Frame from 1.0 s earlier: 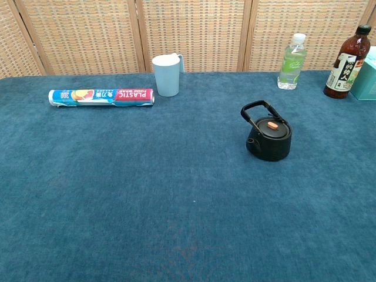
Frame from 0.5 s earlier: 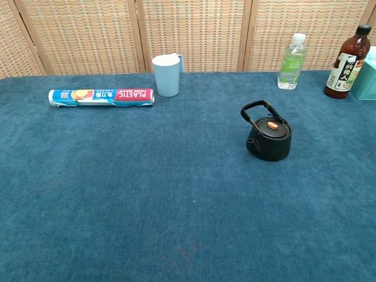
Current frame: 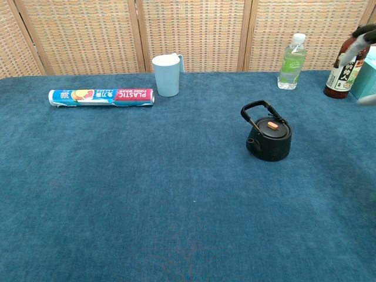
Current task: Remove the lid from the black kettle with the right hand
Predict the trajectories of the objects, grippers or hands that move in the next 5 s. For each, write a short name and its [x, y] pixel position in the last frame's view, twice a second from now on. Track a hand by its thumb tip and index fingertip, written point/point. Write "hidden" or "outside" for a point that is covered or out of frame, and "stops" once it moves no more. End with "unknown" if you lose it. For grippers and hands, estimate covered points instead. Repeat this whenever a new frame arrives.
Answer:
black kettle lid with orange knob: [272, 128] [272, 128] [272, 128] [272, 128] [272, 128] [272, 128] [273, 127] [274, 109] [282, 120] [299, 175] [295, 187]
right robot hand: [358, 102]/[340, 66] [266, 118]/[261, 93] [272, 128]/[271, 109] [271, 126]/[273, 113] [268, 129]/[270, 119] [269, 129]/[271, 122] [271, 127]/[271, 122] [274, 107]/[271, 102] [284, 118]/[278, 112] [305, 174]/[292, 160] [318, 186]/[287, 143]

